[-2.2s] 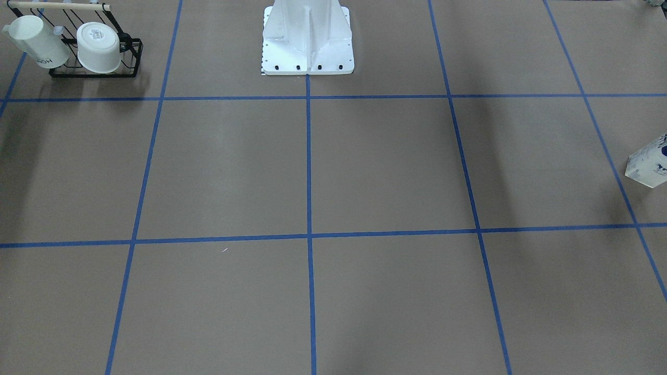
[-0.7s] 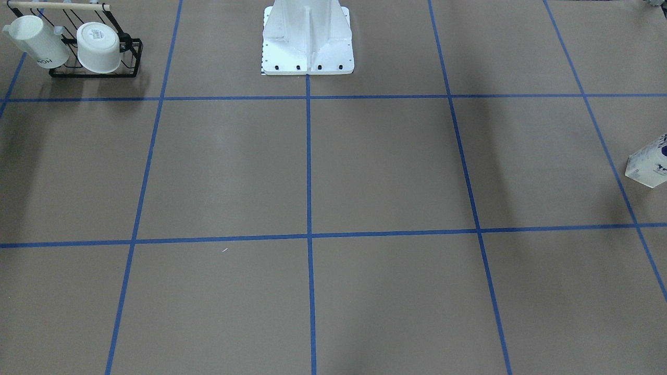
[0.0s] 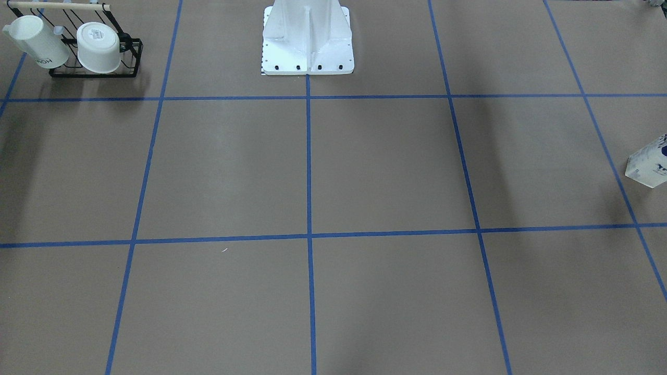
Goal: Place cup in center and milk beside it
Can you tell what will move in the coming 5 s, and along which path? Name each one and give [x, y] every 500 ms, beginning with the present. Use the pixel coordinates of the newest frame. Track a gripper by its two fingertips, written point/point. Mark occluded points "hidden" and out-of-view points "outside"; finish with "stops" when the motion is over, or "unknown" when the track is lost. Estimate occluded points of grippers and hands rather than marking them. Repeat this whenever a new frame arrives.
white mug with dark interior: hidden hidden hidden hidden hidden hidden hidden hidden [81, 257] [131, 248] [229, 229]
left gripper: outside outside outside outside outside outside outside outside [59, 250]/[59, 240] [114, 239]/[116, 229] [222, 218]/[228, 207]

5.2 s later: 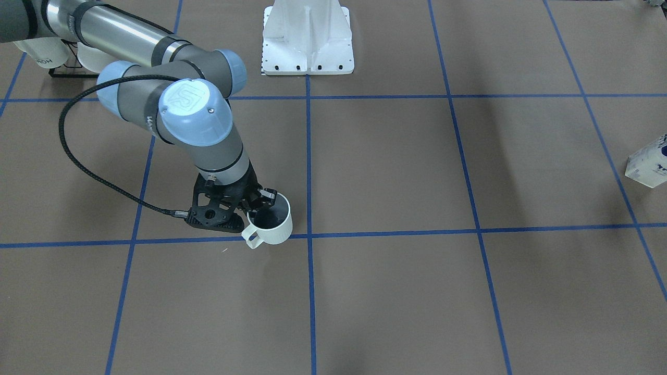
white mug with dark interior: [269, 221] [286, 220] stops
left gripper: [267, 209]/[274, 198] [286, 207]/[294, 198] [294, 218]/[303, 197] [248, 226]/[256, 205] [190, 235]/[195, 215] [134, 236]/[136, 216] [78, 236]/[78, 217] stops

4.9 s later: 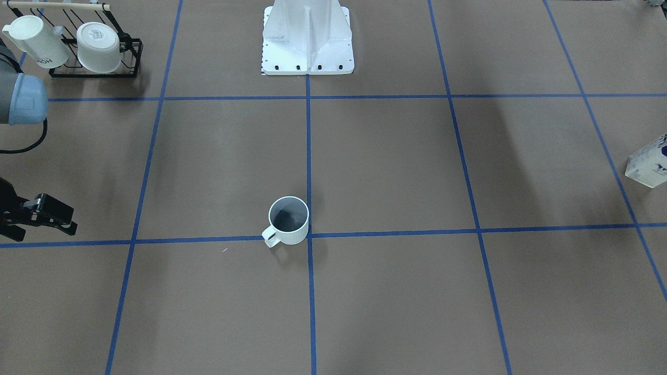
blue and white milk carton: [654, 160] [657, 170] [659, 179] [629, 188] [505, 196] [411, 202] [337, 208] [332, 210] [328, 212] stops
right gripper: outside outside outside outside [464, 170]/[470, 193] [412, 174]/[417, 196] [327, 181]/[331, 201] [330, 182]/[332, 202] [334, 182]/[336, 202] [339, 182]/[340, 203] outside

